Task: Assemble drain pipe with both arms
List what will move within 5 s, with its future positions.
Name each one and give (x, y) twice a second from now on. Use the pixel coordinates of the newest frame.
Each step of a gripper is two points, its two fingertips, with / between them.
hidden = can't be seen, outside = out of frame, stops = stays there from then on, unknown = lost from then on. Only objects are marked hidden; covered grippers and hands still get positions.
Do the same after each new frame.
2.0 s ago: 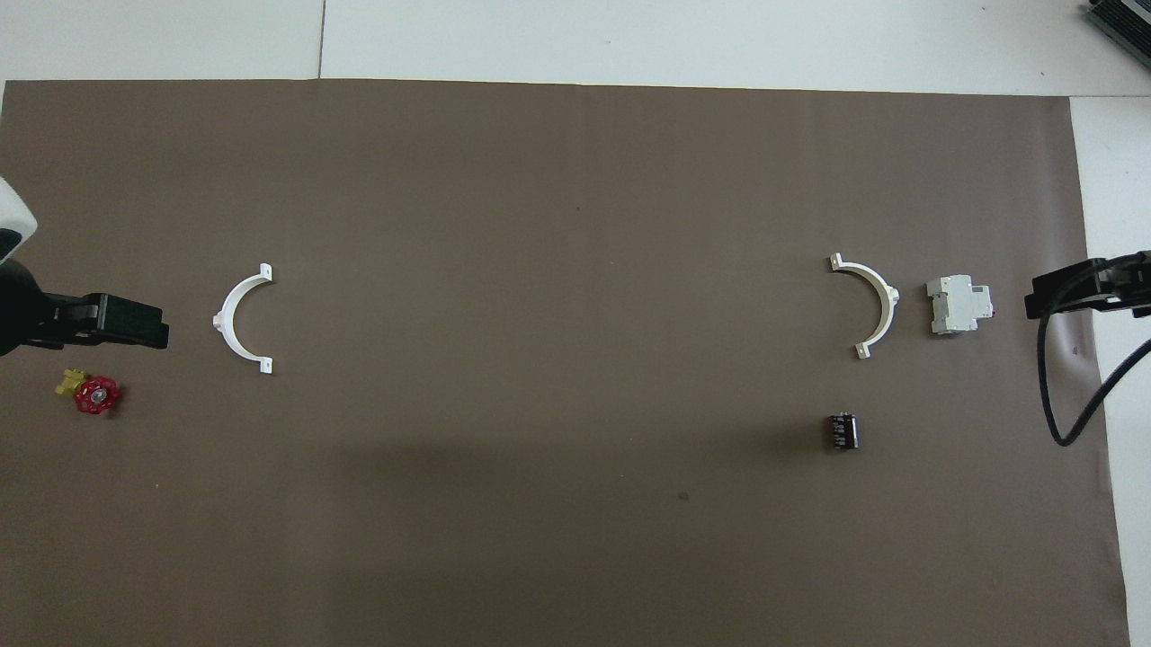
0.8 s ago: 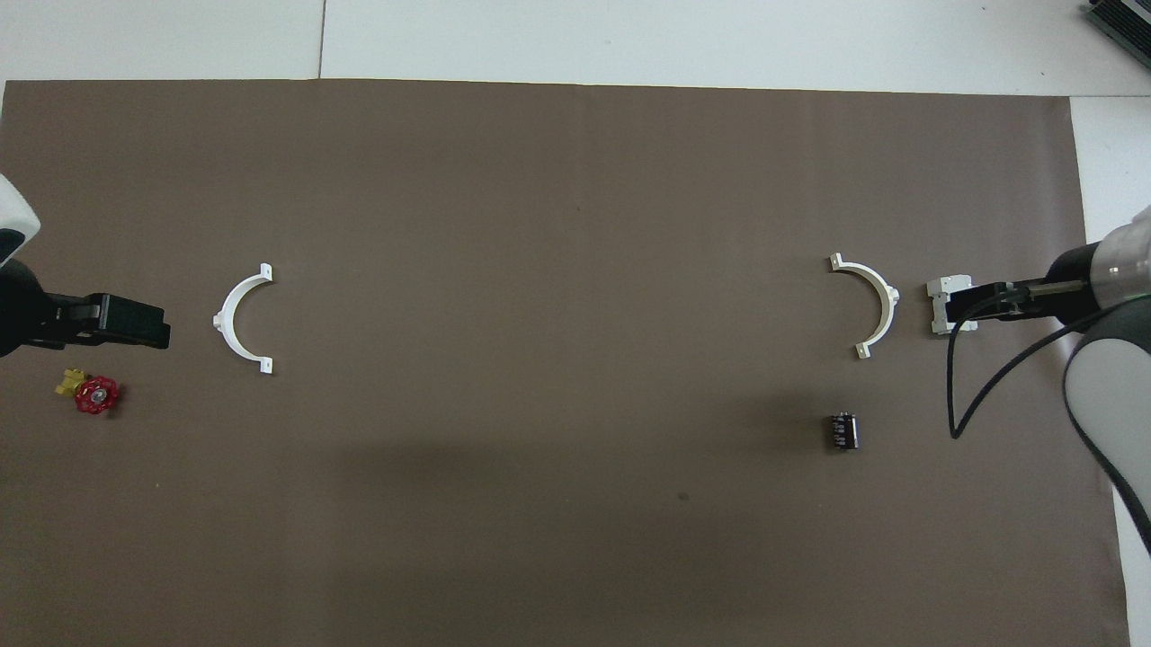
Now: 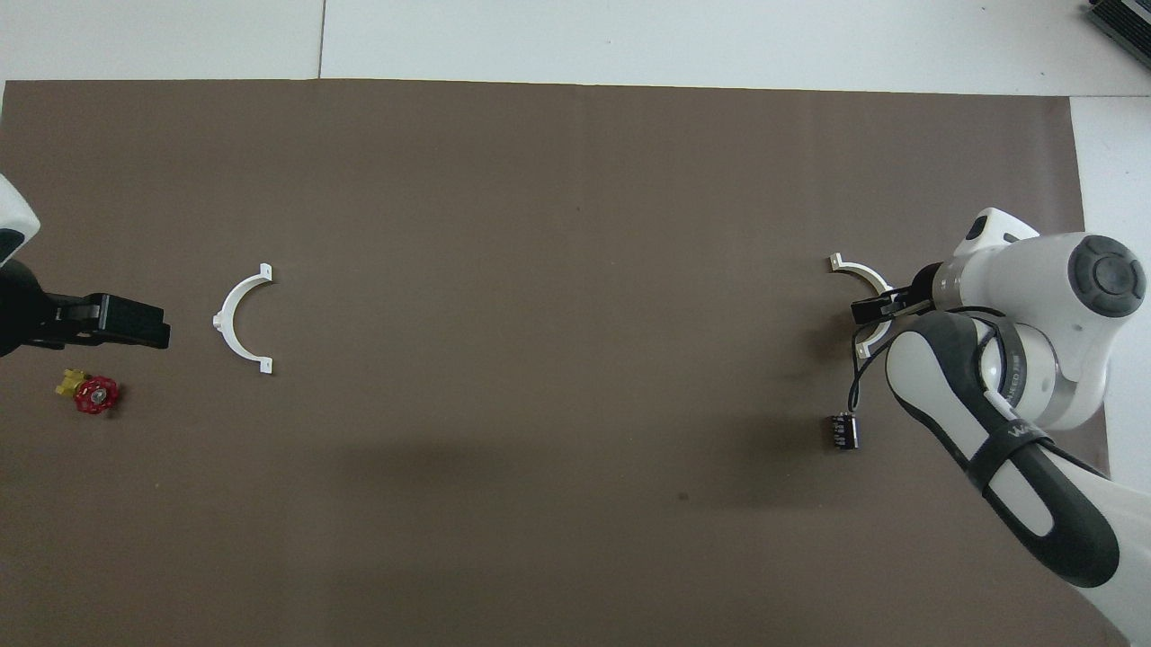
white half-ring pipe clamp: (867, 306) (867, 306) (853, 304) (768, 292) (681, 309) (618, 334) (583, 353) (575, 359) stops
robot's left gripper: (157, 331)/(59, 334) (157, 331)/(59, 334) (157, 331)/(59, 334) (157, 331)/(59, 334) (157, 331)/(59, 334) (157, 331)/(59, 334) (157, 331)/(59, 334) (157, 331)/(59, 334) (157, 331)/(59, 334) (157, 331)/(59, 333) (127, 330)/(28, 336)
robot's right gripper: (916, 289)/(859, 307) (898, 292)/(854, 308) (879, 290)/(867, 295) (797, 284)/(783, 285) (695, 310)/(680, 309) (644, 336)/(630, 336) (608, 352)/(595, 353) (645, 335)/(590, 335) (851, 292)/(776, 286) (1017, 297)/(934, 290) (1101, 304)/(1004, 308)

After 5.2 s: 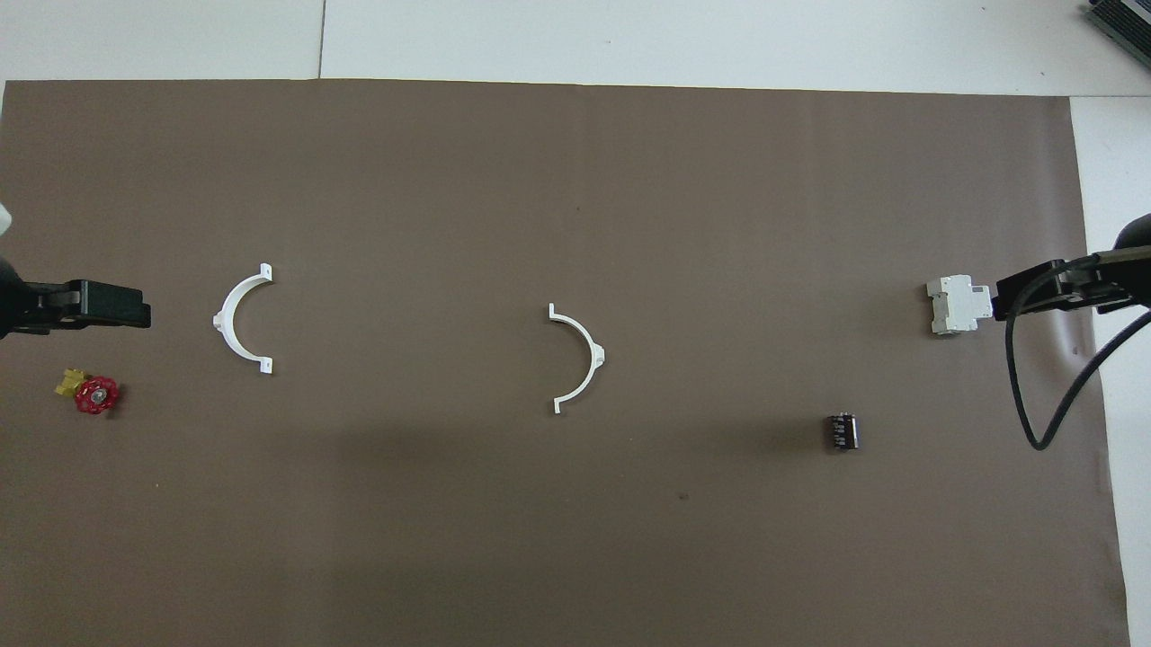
white half-ring pipe clamp: (243, 318) (243, 318) (243, 318) (243, 318) (243, 318) (248, 316) (271, 307) (349, 315) (456, 332) (502, 356) (511, 359)
robot's left gripper: (142, 308)/(47, 316) (194, 310)/(118, 326) (233, 316)/(168, 332) (251, 301)/(193, 328) (252, 301)/(194, 329) (248, 309)/(223, 321) (239, 312)/(234, 314) (356, 309)/(351, 311) (465, 352)/(460, 354) (477, 354)/(471, 355) (501, 363)/(497, 365)

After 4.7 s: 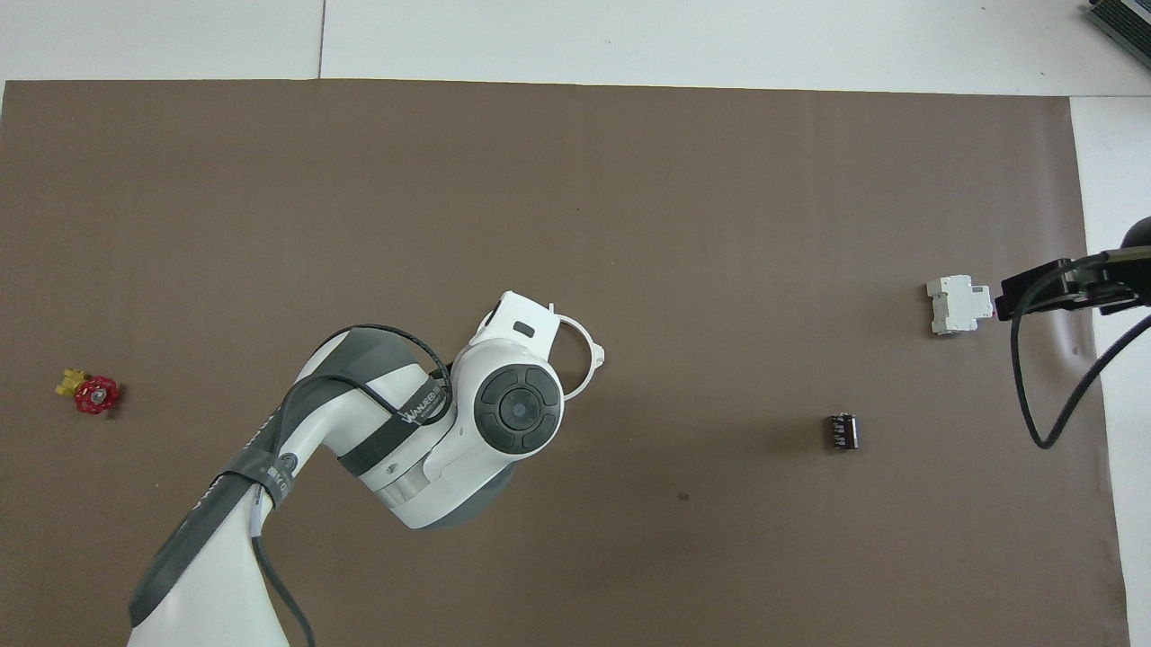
white half-ring pipe clamp: (502, 356) (516, 361) (521, 363) (523, 362) stops
robot's left gripper: (481, 353)/(476, 355) (506, 367)/(501, 369) (508, 370)/(503, 371) (512, 368)/(507, 370) (514, 367)/(509, 368) (517, 366)/(512, 367) (530, 363)/(501, 372) (538, 353)/(477, 372) (437, 329)/(361, 342) (192, 350)/(100, 345) (145, 360)/(53, 352)

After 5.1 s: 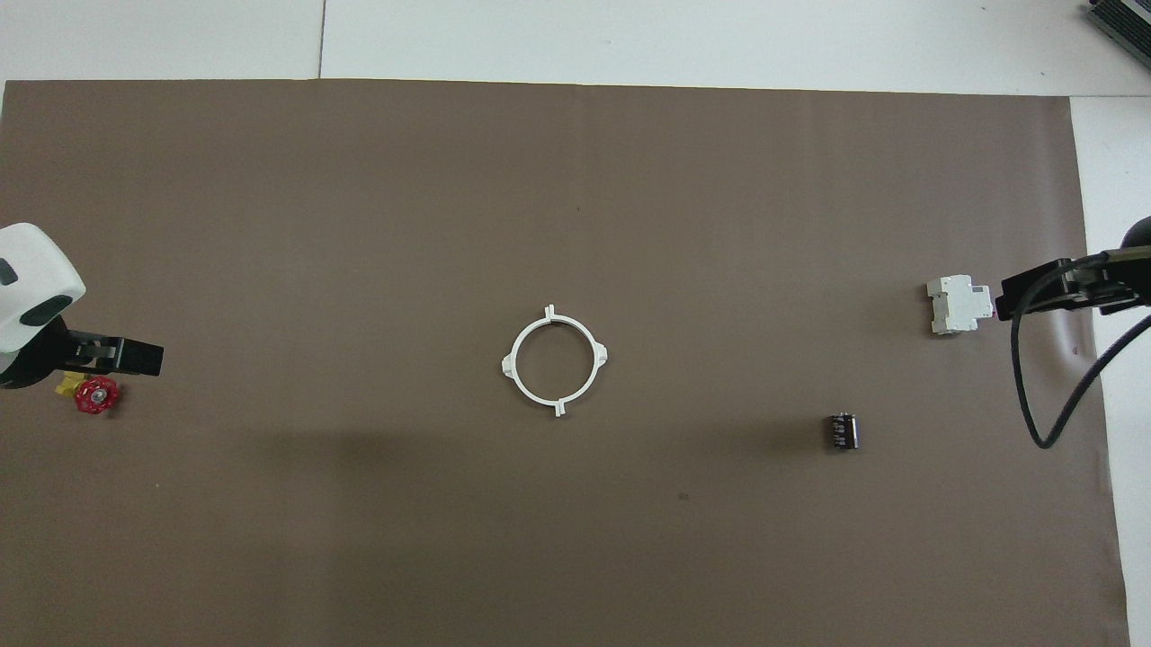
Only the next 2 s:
robot's left gripper: (150, 359)/(59, 353) (80, 377)/outside outside (69, 317)/outside (58, 318)/outside

